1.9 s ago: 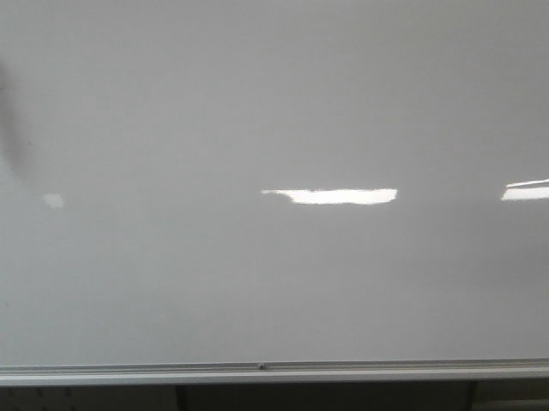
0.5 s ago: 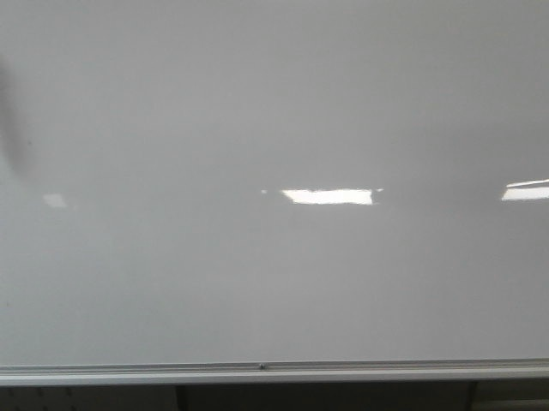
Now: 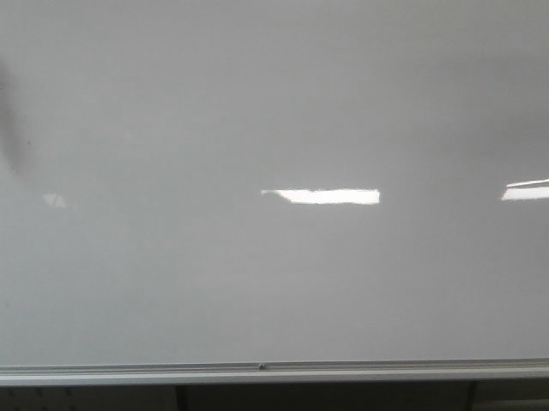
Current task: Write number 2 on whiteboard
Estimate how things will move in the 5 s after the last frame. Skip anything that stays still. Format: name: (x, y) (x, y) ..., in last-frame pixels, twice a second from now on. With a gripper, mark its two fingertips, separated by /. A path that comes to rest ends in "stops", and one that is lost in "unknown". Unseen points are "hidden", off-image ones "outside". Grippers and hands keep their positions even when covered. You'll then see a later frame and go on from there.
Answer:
left gripper: outside outside outside outside outside outside (3, 86)/(0, 79) outside outside outside (131, 89)/(142, 68)

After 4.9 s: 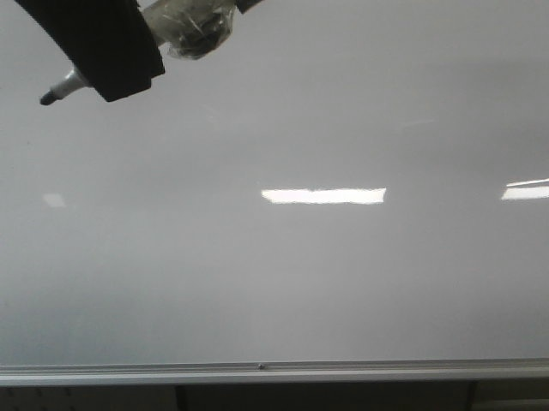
black-tipped marker with taped magnet: (168, 29) (172, 26) (177, 23) (185, 20) (186, 20) (200, 20) (276, 24) (424, 30) (502, 42) (464, 54) (453, 59)
left gripper: (130, 89)/(142, 69) (135, 87)/(146, 67) (140, 84)/(151, 64) (146, 81)/(156, 62) (147, 82)/(157, 62) (141, 78)/(153, 57) (129, 70)/(144, 48) outside outside outside outside
right gripper: outside outside (480, 38)/(485, 14) (330, 3)/(323, 0) (271, 7)/(260, 0) (284, 6)/(271, 1) (305, 8)/(290, 2) outside outside (488, 58)/(494, 55) (470, 70)/(463, 50)

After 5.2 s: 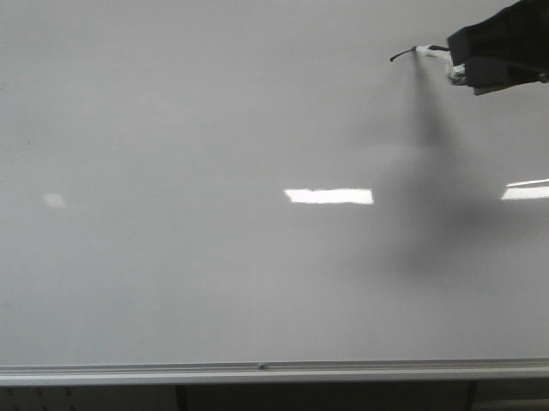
black-tipped marker with taped magnet: (456, 63) (455, 70) (455, 77) (455, 85) (459, 92) (464, 99) (466, 107) (460, 116) (197, 97) hidden hidden
left gripper: outside outside outside outside outside outside (412, 139)/(422, 110) (401, 146)/(412, 118) (169, 113)/(180, 95) outside outside
right gripper: (472, 77)/(457, 53) (486, 89)/(476, 66) (499, 102)/(495, 79) (513, 114)/(515, 92) (525, 118)/(526, 92) (538, 121)/(537, 92) (547, 127)/(543, 93) (547, 145)/(530, 94) outside outside outside

